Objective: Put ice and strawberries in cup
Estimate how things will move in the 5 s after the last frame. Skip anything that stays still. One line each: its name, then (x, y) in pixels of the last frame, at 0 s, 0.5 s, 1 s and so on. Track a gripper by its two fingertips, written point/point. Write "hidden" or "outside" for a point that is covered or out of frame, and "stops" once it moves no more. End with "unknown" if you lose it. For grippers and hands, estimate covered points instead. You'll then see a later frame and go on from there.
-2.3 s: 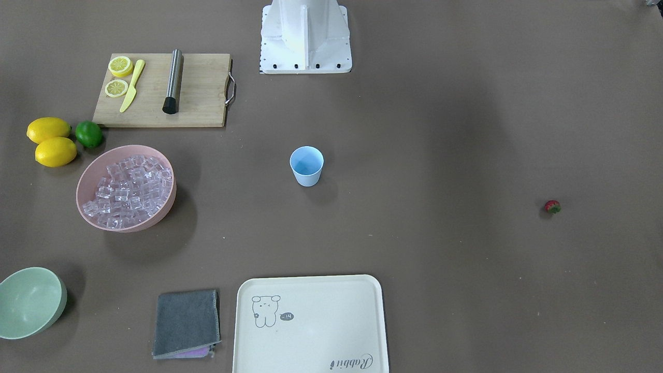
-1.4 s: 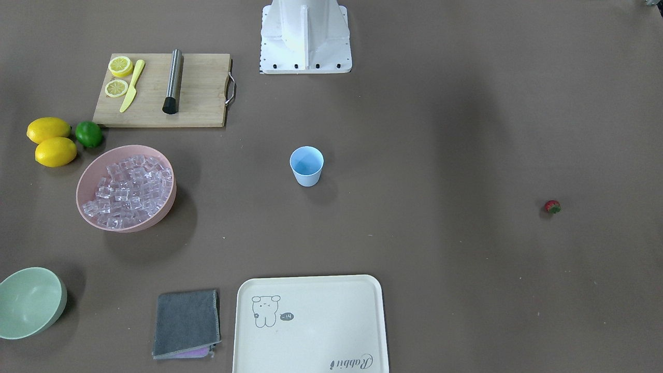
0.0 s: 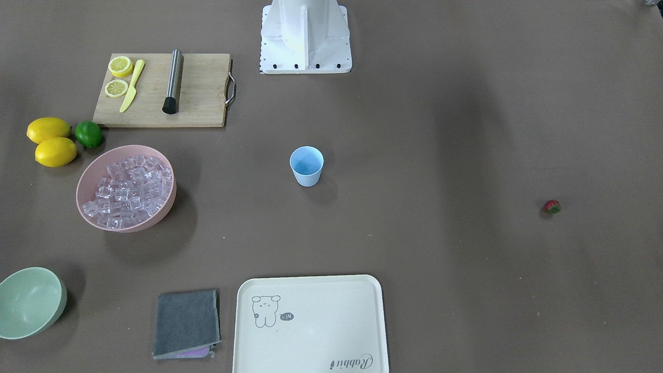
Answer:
black robot gripper: outside outside outside outside outside outside outside (103, 188)/(99, 174) (112, 193)/(108, 179) (122, 200)/(117, 185) (116, 209)/(113, 193)

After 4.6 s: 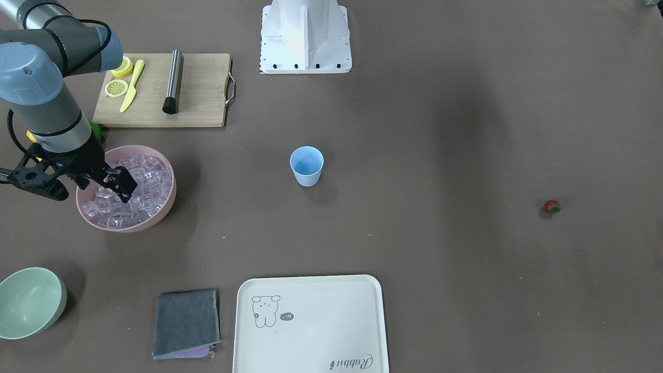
clear ice cube: (113, 205) (113, 205) (113, 205) hidden hidden hidden hidden hidden (117, 195) (150, 188) (204, 176)
black robot gripper: (125, 202)/(120, 187) (113, 212)/(109, 195) (108, 217)/(106, 200) (116, 216)/(113, 198) (116, 216)/(112, 198) (115, 216)/(112, 198) (114, 214)/(112, 198) (113, 211)/(111, 200) (115, 204)/(114, 195) (154, 192)/(148, 184) (211, 179)/(199, 174)

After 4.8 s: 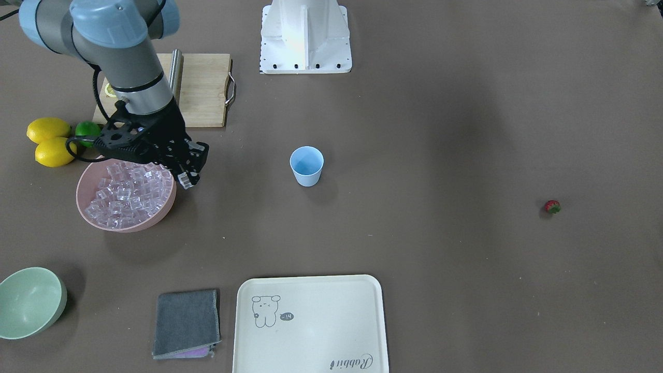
clear ice cube: (185, 180) (228, 170) (271, 161) (303, 154) (307, 154) hidden hidden hidden hidden hidden hidden
black robot gripper: (192, 184)/(181, 177) (235, 172)/(223, 170) (279, 160)/(265, 162) (312, 152)/(296, 157) (316, 153)/(301, 158) (320, 149)/(294, 157) (325, 145)/(285, 155) (262, 174)/(218, 169) (210, 185)/(179, 174) (161, 193)/(143, 179) (136, 199)/(124, 183)

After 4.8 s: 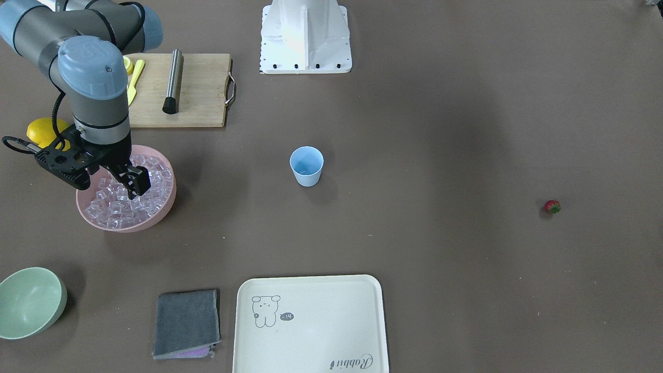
clear ice cube: (122, 194) (122, 194) (122, 194) (122, 194) (122, 194) (123, 196) (119, 197) (138, 190) (166, 181) (194, 173) (224, 166)
black robot gripper: (133, 198)/(122, 181) (140, 201)/(126, 186) (147, 203)/(129, 190) (145, 204)/(128, 191) (143, 205)/(127, 192) (134, 204)/(124, 194) (126, 202)/(119, 193) (145, 196)/(136, 188) (173, 188)/(162, 182) (202, 181)/(187, 176) (233, 173)/(217, 171)

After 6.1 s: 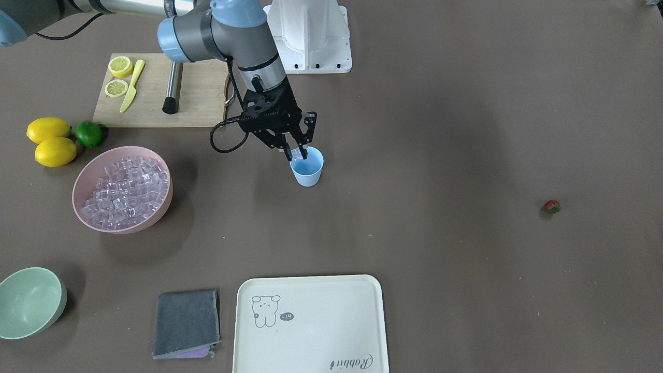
black robot gripper: (305, 157)/(290, 161) (309, 153)/(285, 157) (314, 148)/(279, 153) (302, 147)/(260, 150) (245, 155)/(202, 148) (185, 172)/(145, 160) (156, 186)/(121, 173) (133, 200)/(105, 185) (136, 208)/(109, 194) (139, 215)/(114, 201) (137, 216)/(113, 202)

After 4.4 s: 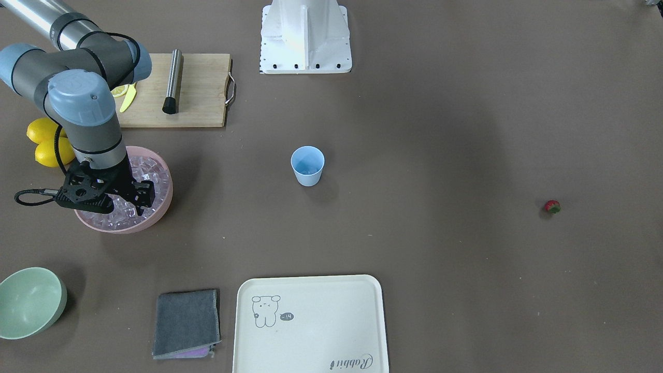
black robot gripper: (140, 214)/(114, 201) (138, 216)/(113, 202) (135, 217)/(112, 203) (130, 217)/(113, 206) (124, 217)/(113, 208) (115, 215)/(110, 209) (121, 211)/(109, 203) (127, 206)/(108, 198) (133, 202)/(108, 193) stops

